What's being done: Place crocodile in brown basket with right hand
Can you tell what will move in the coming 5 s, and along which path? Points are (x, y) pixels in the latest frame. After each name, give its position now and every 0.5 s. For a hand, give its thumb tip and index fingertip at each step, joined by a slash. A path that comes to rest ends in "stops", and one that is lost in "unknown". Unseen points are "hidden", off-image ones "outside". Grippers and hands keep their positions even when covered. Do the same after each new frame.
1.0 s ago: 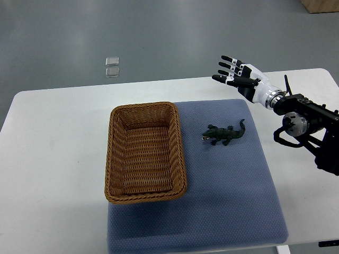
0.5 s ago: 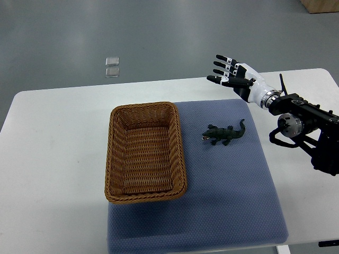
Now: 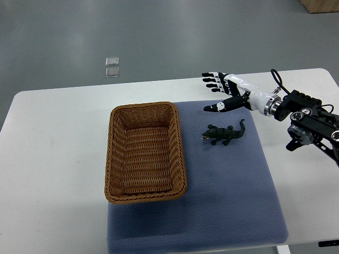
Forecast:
dark green toy crocodile: (224, 134) (224, 134) (224, 134) (224, 134) (224, 134) (224, 135) (224, 134) (225, 129) (223, 119) (204, 107) (135, 128)
white and black robot hand: (204, 109)/(202, 75) (231, 127)/(211, 95) (221, 140)/(199, 112) (224, 142)/(204, 114) (229, 142)/(211, 124) (228, 142)/(212, 127) (228, 142)/(212, 128) (230, 137)/(215, 123) (229, 128)/(213, 113) (213, 114)/(191, 100) (145, 132)/(120, 122)

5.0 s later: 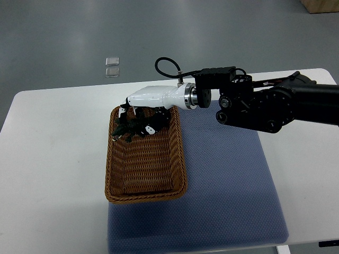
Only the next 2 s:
dark green toy crocodile: (135, 128) (141, 146) (142, 156) stops
white and black robot hand: (145, 132)/(120, 122) (149, 153)/(128, 141) (156, 138)/(127, 105) (181, 87)/(183, 59) (202, 77)/(209, 62)

